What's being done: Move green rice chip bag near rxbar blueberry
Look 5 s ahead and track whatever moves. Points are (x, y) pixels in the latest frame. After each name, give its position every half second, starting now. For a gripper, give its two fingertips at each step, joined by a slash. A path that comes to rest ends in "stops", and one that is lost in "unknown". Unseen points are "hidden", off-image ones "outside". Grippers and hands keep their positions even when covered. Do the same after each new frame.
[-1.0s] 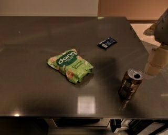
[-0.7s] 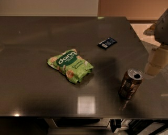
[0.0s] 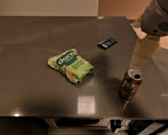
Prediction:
green rice chip bag: (71, 66) (71, 66) (71, 66) (71, 66) (71, 66) (72, 65) (75, 62) (78, 59) (86, 52) (99, 44) (109, 39)
robot gripper: (134, 68)/(133, 26) (113, 64)/(112, 26) (98, 66)/(99, 32) (86, 70)/(90, 39) (80, 74)/(84, 46) (77, 76)/(81, 53) (80, 73)/(83, 56) (83, 69)/(84, 59) (92, 60)/(93, 55) (104, 51)/(105, 46) (112, 46)/(113, 41)

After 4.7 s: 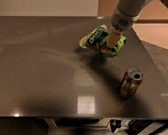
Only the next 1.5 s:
green rice chip bag: (103, 42) (111, 38) (117, 36) (119, 35)
robot gripper: (108, 49)/(109, 44) (115, 45)/(115, 40) (119, 42)/(119, 38) (120, 41)/(120, 37)

